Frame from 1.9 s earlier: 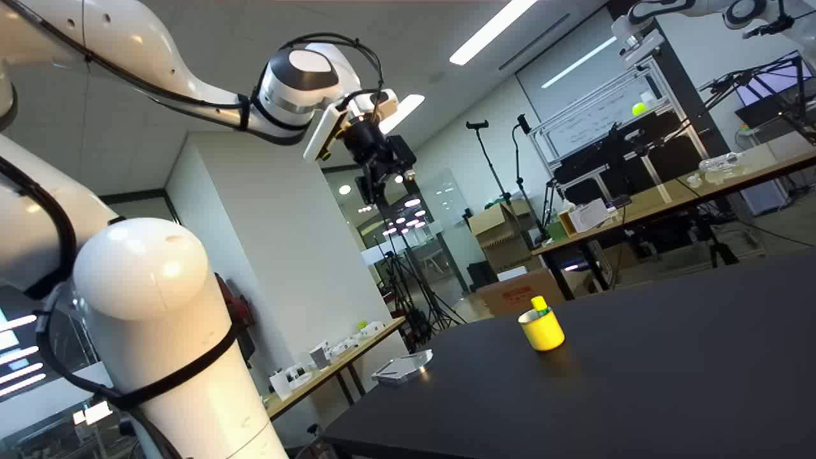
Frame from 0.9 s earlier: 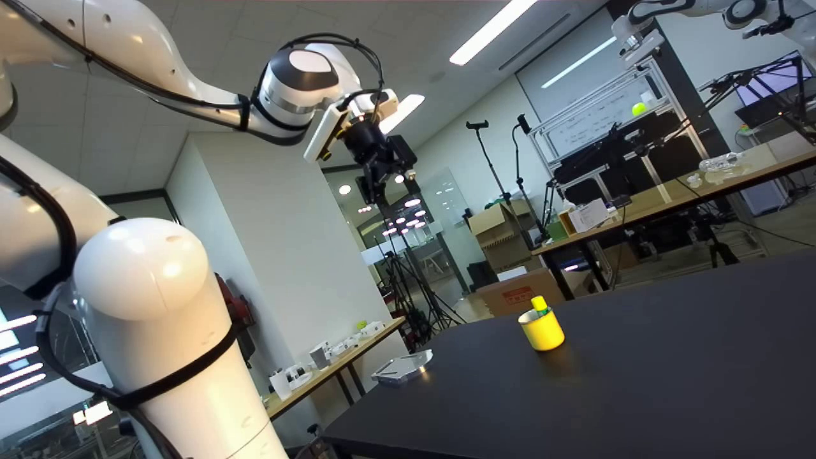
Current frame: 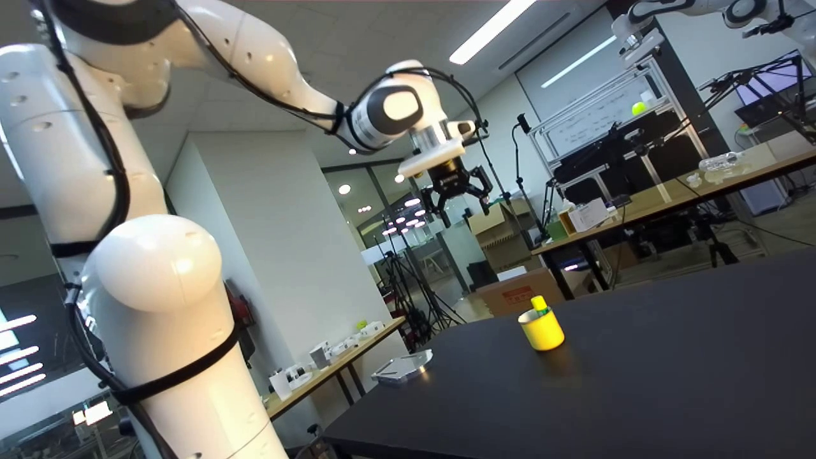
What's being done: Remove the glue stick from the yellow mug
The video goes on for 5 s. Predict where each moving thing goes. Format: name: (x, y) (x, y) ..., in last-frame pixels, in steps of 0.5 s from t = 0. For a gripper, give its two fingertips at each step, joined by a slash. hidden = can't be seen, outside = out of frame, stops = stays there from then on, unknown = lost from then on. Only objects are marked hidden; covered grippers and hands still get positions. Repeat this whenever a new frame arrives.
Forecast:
gripper: (487, 213)/(451, 225) (489, 215)/(454, 227) (494, 212)/(459, 224) (508, 201)/(477, 216) (522, 206)/(493, 221) (534, 232)/(504, 244) (540, 259)/(509, 268) (548, 275)/(516, 284) (553, 286)/(521, 294) (556, 293)/(523, 302) (554, 296)/(522, 306)

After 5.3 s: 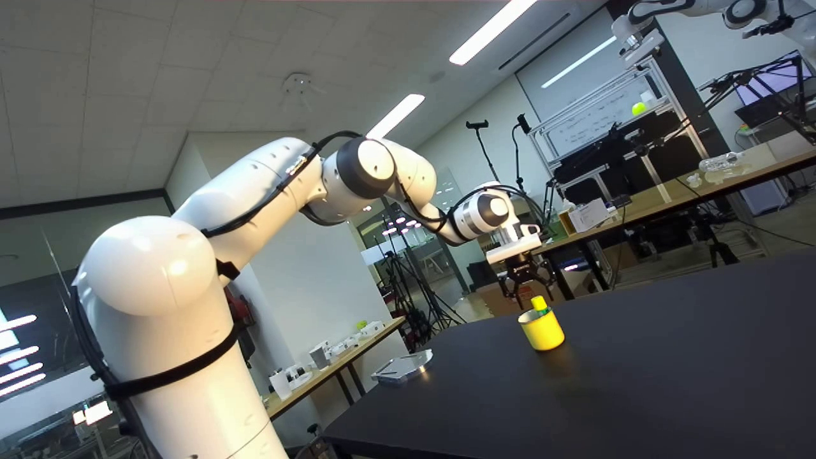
green and yellow glue stick: (546, 319) (544, 318) (539, 293) (552, 253) (609, 219) (678, 235) (719, 283) (745, 303) (767, 310) (788, 318) (787, 320)
gripper: (551, 299)/(524, 308) (545, 305)/(533, 309) (540, 283)/(528, 287) (542, 237)/(530, 241) (608, 199)/(592, 205) (687, 208)/(666, 215) (721, 262)/(697, 267) (772, 289)/(743, 294) (792, 293)/(761, 297) stops

